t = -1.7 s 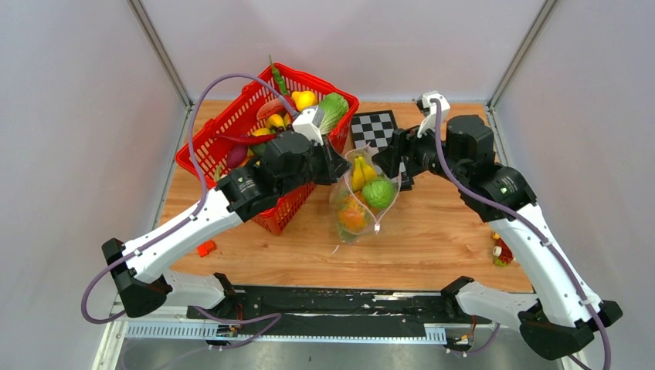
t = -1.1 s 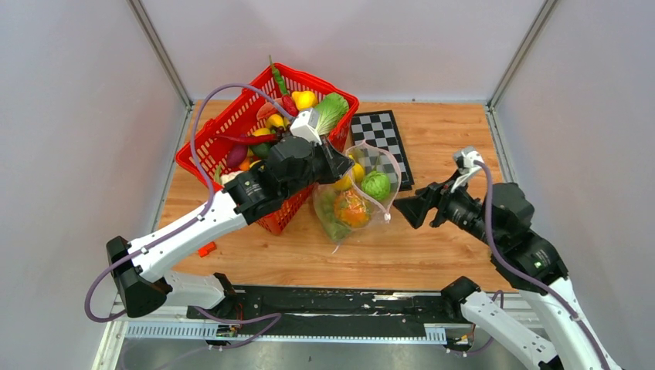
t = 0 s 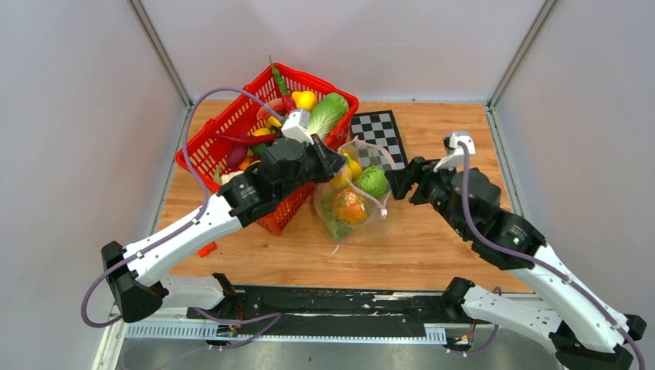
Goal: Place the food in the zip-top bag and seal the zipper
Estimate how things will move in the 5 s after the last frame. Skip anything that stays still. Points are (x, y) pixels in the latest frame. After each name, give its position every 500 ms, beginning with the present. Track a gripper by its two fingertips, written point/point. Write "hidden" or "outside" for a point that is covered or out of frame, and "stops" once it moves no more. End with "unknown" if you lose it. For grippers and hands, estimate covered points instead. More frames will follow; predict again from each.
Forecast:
robot's left gripper: (346, 157)/(346, 157) (344, 159)/(344, 159) (344, 159)/(344, 159) (330, 155)/(342, 155) (319, 152)/(348, 160) (291, 140)/(324, 148) (231, 153)/(261, 144) (243, 133)/(270, 124) (281, 101)/(296, 95) (282, 98)/(286, 96) (247, 84)/(253, 83)
robot's right gripper: (387, 172)/(409, 170) (388, 177)/(398, 177) (389, 179)/(390, 179) (388, 181)/(389, 181) (387, 181)/(388, 181) (387, 181)/(388, 181) (388, 181)/(389, 181) (387, 180)/(388, 180) (381, 179)/(382, 178) stops

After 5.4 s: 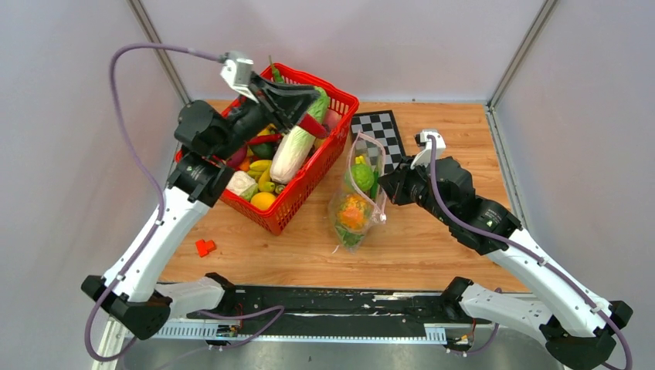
red chili pepper: (311, 126) (341, 158) (361, 181) (363, 189) (363, 193) (365, 193) (367, 192) (368, 191) (373, 186) stops
robot's left gripper: (314, 88)/(318, 91) (365, 121)/(368, 124) (376, 150)/(378, 151) (369, 149)/(385, 156) (342, 131)/(366, 149) (346, 140)/(359, 163) (356, 157)/(356, 157) (354, 151)/(354, 151) stops
robot's right gripper: (381, 178)/(382, 178) (384, 177)/(385, 177) (384, 176)/(385, 176) (386, 176)/(387, 176) (385, 177)/(386, 176) (384, 176)/(385, 176) (383, 177)/(384, 177) (401, 187)/(418, 181) (388, 226)/(403, 210) (393, 213)/(403, 204) (399, 202)/(414, 193)

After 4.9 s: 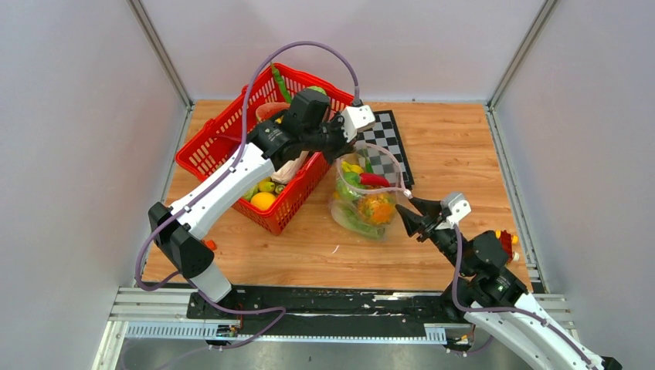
robot's left gripper: (355, 151)/(355, 151) (355, 151)/(355, 151) (353, 151)/(353, 151) (349, 150)/(349, 150) (348, 148)/(350, 152) (348, 130)/(356, 159) (393, 167)/(383, 201) (401, 194)/(388, 214) (403, 207)/(393, 220) (397, 211)/(397, 211) (397, 208)/(397, 208)
robot's right gripper: (396, 205)/(407, 197) (400, 200)/(409, 194) (392, 206)/(406, 195) (397, 204)/(402, 200) (395, 202)/(396, 201) (395, 201)/(397, 200) (391, 205)/(392, 204) stops

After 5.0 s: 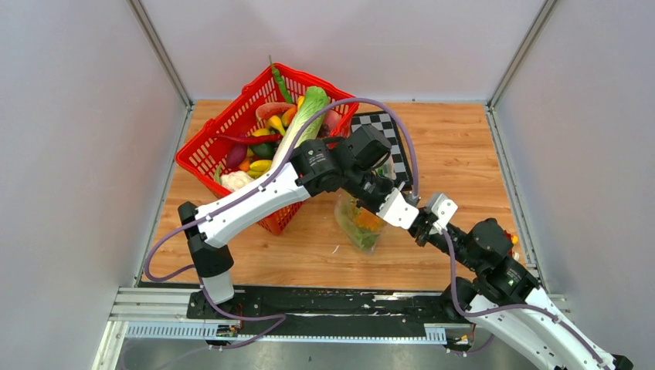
clear zip-top bag with produce: (365, 204) (365, 206) (361, 216) (359, 217) (359, 218) (360, 220) (364, 221) (370, 220) (375, 216) (399, 199) (377, 217)
red chili pepper: hidden hidden hidden (360, 194) (361, 196) (364, 198) (368, 198) (376, 196) (381, 191) (402, 174) (365, 201)
robot's left gripper: (397, 209)/(397, 209) (390, 201)/(390, 201) (375, 190)/(375, 190) (373, 188)/(373, 188) (374, 190)/(374, 190) (371, 193)/(371, 193) (347, 189)/(347, 189) (329, 187)/(329, 187) (322, 173)/(328, 192) (324, 148)/(340, 181) (318, 149)/(338, 179)
robot's right gripper: (391, 210)/(392, 209) (394, 211)/(395, 210) (396, 209)/(398, 207) (385, 212)/(405, 184) (378, 204)/(388, 188) (387, 192)/(388, 190) (398, 191)/(399, 190) (409, 187)/(411, 186) (411, 186)/(412, 185) (429, 165)/(431, 165) (384, 200)/(385, 199)

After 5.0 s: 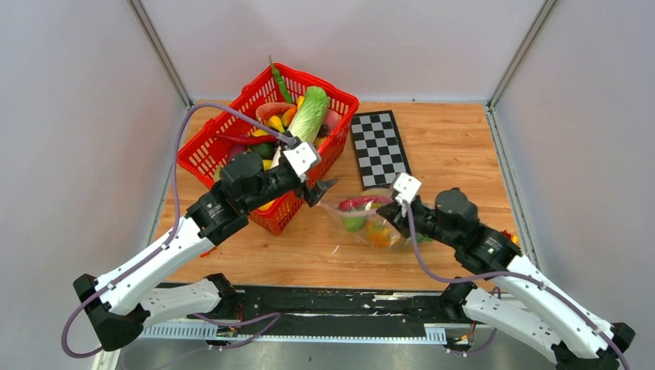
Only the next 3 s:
clear zip-top bag with produce: (375, 219) (380, 248) stops
red chili pepper: (361, 203) (356, 255) (357, 256) stops
robot's left gripper: (317, 148)/(337, 178) (316, 150)/(336, 179) (326, 171)/(342, 199) (322, 167)/(341, 195) (304, 158)/(328, 183) (228, 145)/(261, 150) (200, 145)/(233, 138)
robot's right gripper: (378, 209)/(379, 208) (359, 242)/(366, 214) (363, 236)/(378, 223) (362, 239)/(380, 224) (380, 195)/(411, 184) (421, 163)/(458, 165) (435, 143)/(470, 148)

